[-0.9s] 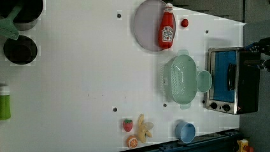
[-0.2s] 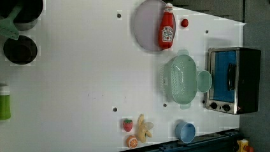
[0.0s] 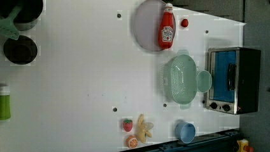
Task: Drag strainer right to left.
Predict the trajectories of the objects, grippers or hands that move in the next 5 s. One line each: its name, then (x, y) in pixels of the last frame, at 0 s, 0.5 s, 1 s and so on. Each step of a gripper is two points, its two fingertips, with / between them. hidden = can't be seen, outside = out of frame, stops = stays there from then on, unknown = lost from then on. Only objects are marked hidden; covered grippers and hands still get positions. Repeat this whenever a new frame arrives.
green oval strainer: (181, 79) (181, 79) (181, 79) (181, 79) (179, 81) (174, 79) (165, 79) (152, 79) (139, 80) (125, 80) (112, 81)
black two-finger gripper: outside (199, 83)/(208, 102) (177, 77)/(183, 95) (174, 75)/(177, 93) (169, 74)/(171, 93) (164, 72)/(165, 91) (153, 71)/(154, 92) (138, 72)/(139, 93) (123, 73)/(124, 94) (107, 74)/(109, 95) (96, 74)/(98, 95)

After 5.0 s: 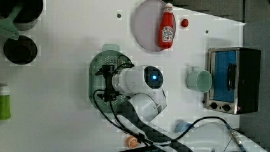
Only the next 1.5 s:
black two-finger gripper: (95, 73)/(97, 95) (91, 67)/(92, 90) (141, 54)/(145, 79) (192, 41)/(198, 67)

